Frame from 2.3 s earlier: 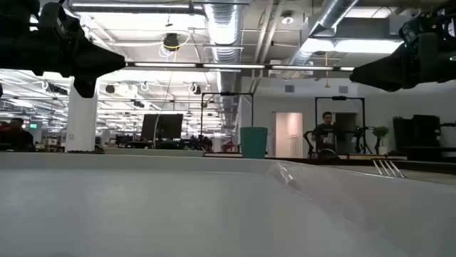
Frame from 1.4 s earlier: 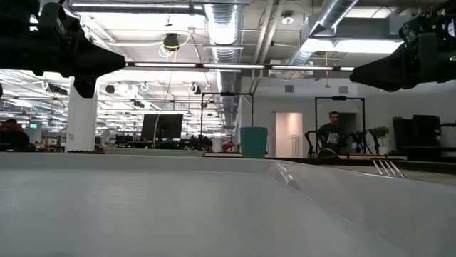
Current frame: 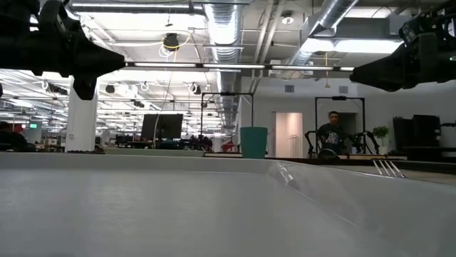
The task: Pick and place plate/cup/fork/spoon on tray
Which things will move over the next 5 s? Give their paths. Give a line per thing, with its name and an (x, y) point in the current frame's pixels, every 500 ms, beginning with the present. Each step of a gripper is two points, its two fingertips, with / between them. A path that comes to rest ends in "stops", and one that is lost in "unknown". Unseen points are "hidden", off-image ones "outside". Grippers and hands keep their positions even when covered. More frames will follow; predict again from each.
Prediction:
robot's left gripper: (124, 65)/(123, 62) (126, 68)/(126, 64) (126, 59)/(126, 54) (118, 26)/(117, 22) (134, 17)/outside (134, 22)/(137, 4) (130, 26)/(134, 8) (130, 26)/(134, 8) (130, 29)/(134, 11) (129, 31)/(133, 14) (126, 39)/(131, 22)
robot's right gripper: (351, 74)/(349, 80) (351, 76)/(349, 79) (349, 57)/(350, 82) (356, 28)/(354, 54) (323, 3)/(328, 26) (254, 65)/(269, 81) (202, 102)/(220, 117) (184, 135)/(204, 147) (267, 102)/(289, 106) (437, 45)/outside outside

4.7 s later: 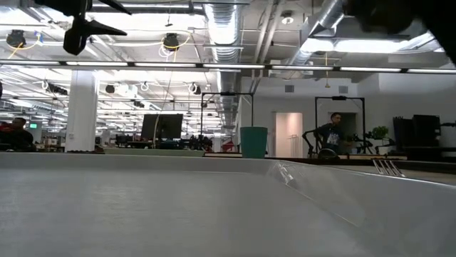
fork with orange handle: (419, 181) (419, 181) (419, 181) (419, 181) (419, 181) (419, 181) (423, 182) (421, 146) (323, 76) (173, 36) (57, 61)
robot's left gripper: (128, 34)/(133, 17) (125, 40)/(131, 23) (125, 41)/(131, 24) (125, 40)/(130, 23) (122, 45)/(128, 28) (121, 47)/(127, 30) (121, 46)/(127, 29) (121, 46)/(127, 29) (121, 38)/(125, 18) (116, 28)/(119, 6) (106, 16)/outside
robot's right gripper: outside (442, 55)/outside (439, 30)/outside (385, 92)/(447, 111) (417, 156)/outside (426, 202)/outside (450, 207)/outside (444, 179)/(445, 179) (309, 66)/(309, 66) (179, 36)/(180, 36) (47, 51)/(48, 51)

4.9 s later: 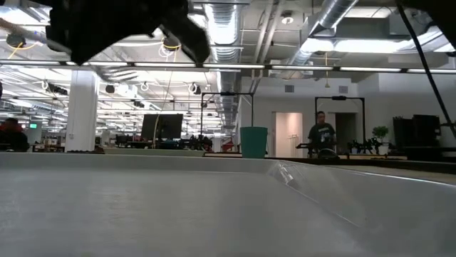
fork with orange handle: (61, 50) (43, 106) (61, 151) (103, 182) (111, 189) (115, 191) (115, 191) (115, 191) (115, 191) (115, 191) (98, 177)
robot's left gripper: (107, 17)/outside (107, 24)/(108, 0) (106, 35)/(108, 12) (109, 39)/(112, 18) (109, 39)/(113, 18) (110, 41)/(113, 21) (108, 62)/(113, 44) (117, 80)/(127, 61) (153, 110)/(164, 89) (149, 155)/(158, 139) (152, 169)/(160, 158)
robot's right gripper: (64, 48)/(64, 48) (46, 102)/(47, 102) (75, 146)/(76, 147) (122, 169)/(126, 170) (129, 173)/(140, 176) (121, 164)/(157, 175) (257, 28)/(288, 35) (258, 78)/(280, 81) outside outside outside

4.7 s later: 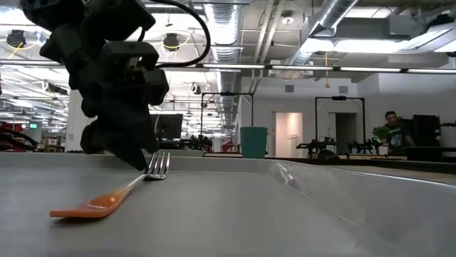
fork with orange handle: (115, 191) (86, 168) (57, 144) (30, 135) (8, 147) (5, 157) (5, 161) (4, 164) (4, 168) stops
robot's left gripper: (146, 168)/(154, 153) (156, 166)/(159, 161) (153, 160)/(153, 160) (61, 75)/(61, 75) (13, 132)/(13, 132) (28, 146)/(28, 146) (24, 150)/(24, 150) (17, 155)/(16, 151) (3, 111)/(1, 98) (78, 27)/(78, 4) (83, 43)/(85, 13)

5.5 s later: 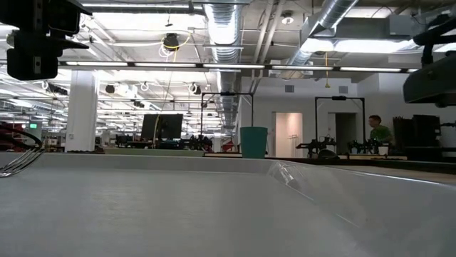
spoon with orange handle: hidden (447, 131) (360, 72) (327, 80) (321, 86) (328, 85) (326, 85) (324, 84) (323, 84) (309, 64) (267, 82)
robot's left gripper: (87, 45)/(89, 16) (97, 58)/(104, 33) (148, 62)/(154, 44) (193, 72)/(200, 53) (247, 68)/(254, 47) (263, 75)/(270, 56) (263, 73)/(269, 60) (264, 72)/(267, 63) (262, 73)/(262, 71) (259, 76)/(259, 75) (232, 90)/(232, 90)
robot's right gripper: outside outside (331, 73)/(332, 74) (302, 77)/(303, 78) (303, 85)/(304, 85) (312, 86)/(313, 86) (309, 87)/(310, 87) (306, 88)/(306, 89) (303, 88)/(304, 88) (300, 81)/(309, 87) outside/(337, 10)

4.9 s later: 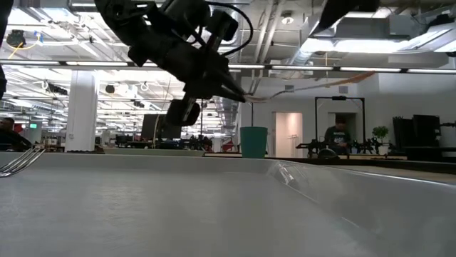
spoon with orange handle: (309, 88) (100, 59) hidden hidden hidden hidden hidden hidden hidden hidden hidden
robot's left gripper: (245, 98)/(245, 98) (81, 71)/(81, 71) outside outside outside outside outside outside outside outside outside
robot's right gripper: outside/(320, 27) outside outside/(387, 14) outside/(382, 16) outside/(382, 16) outside/(380, 17) outside/(375, 20) outside/(369, 22) stops

